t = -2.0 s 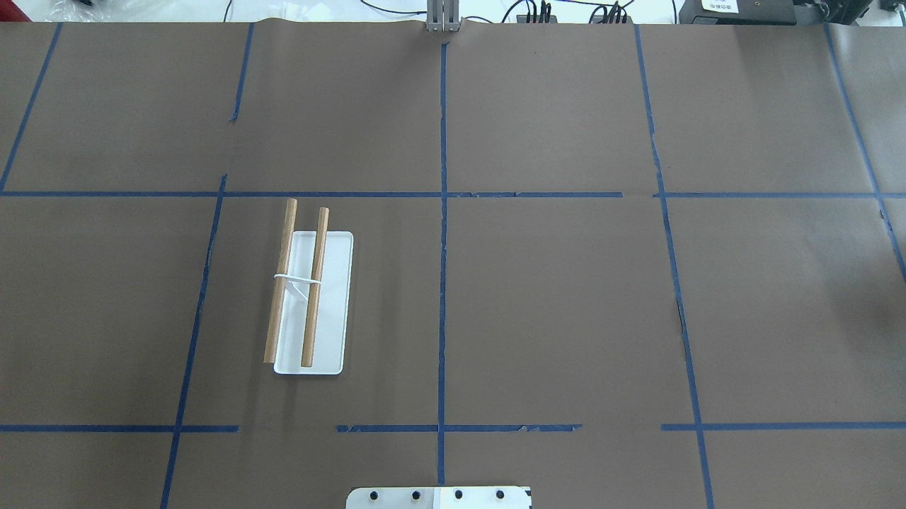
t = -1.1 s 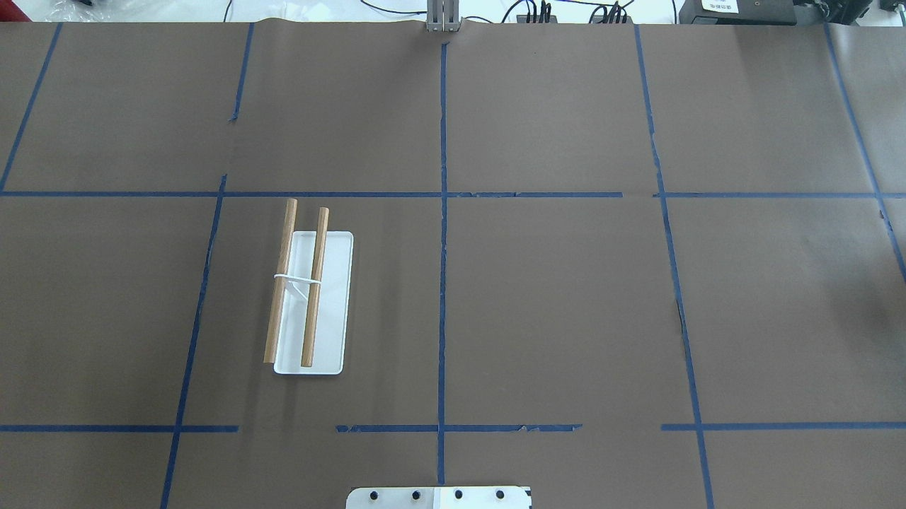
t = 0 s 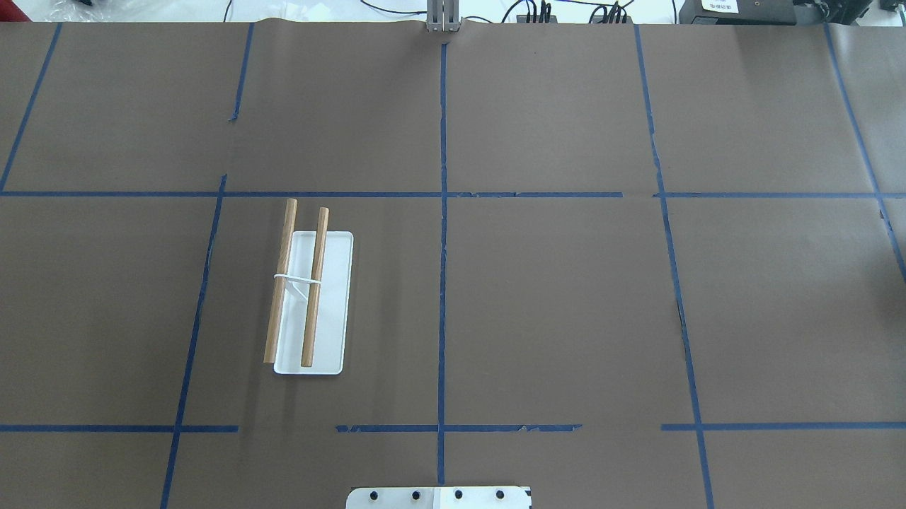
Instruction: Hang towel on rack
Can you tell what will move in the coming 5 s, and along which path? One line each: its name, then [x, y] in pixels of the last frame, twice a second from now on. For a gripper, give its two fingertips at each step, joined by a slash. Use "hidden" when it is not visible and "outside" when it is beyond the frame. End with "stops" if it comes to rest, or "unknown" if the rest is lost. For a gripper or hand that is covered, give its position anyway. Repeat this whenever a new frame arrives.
purple towel: hidden hidden hidden [801, 177] [727, 185] [597, 199] [484, 218] [464, 212] [445, 207] stops
robot's left gripper: outside outside outside outside [9, 94]/[58, 98] [208, 139]/[259, 115] [322, 173]/[369, 130] [370, 185]/[408, 132] [394, 208]/[429, 156] [408, 203]/[432, 162] [417, 177]/[418, 175]
robot's right gripper: outside outside outside [905, 142]/[905, 140] [746, 140]/[747, 138] [607, 162]/[608, 160] [512, 181]/[514, 180] [473, 178]/[475, 176] [459, 171]/[461, 169] stops

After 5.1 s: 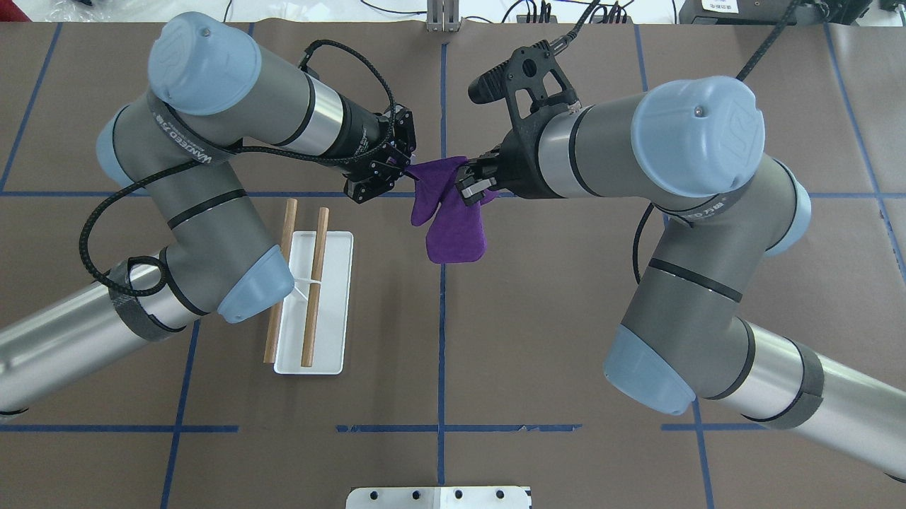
purple towel: [452, 209] [412, 227] [384, 246] [346, 247] [318, 241] [305, 234] [314, 236] stops
robot's left gripper: [416, 175]/[417, 174] [414, 175]/[415, 174] [375, 194]/[376, 192] [315, 213]/[316, 212] [241, 212]/[242, 211] [220, 214]/[222, 212] [195, 219]/[224, 202] [97, 226]/[151, 223] outside outside outside
robot's right gripper: [462, 173]/[465, 171] [466, 213]/[500, 191] [537, 212]/[590, 185] [649, 185]/[693, 150] [766, 168]/[800, 128] [793, 167]/[825, 126] [818, 164]/[853, 126] outside outside outside outside

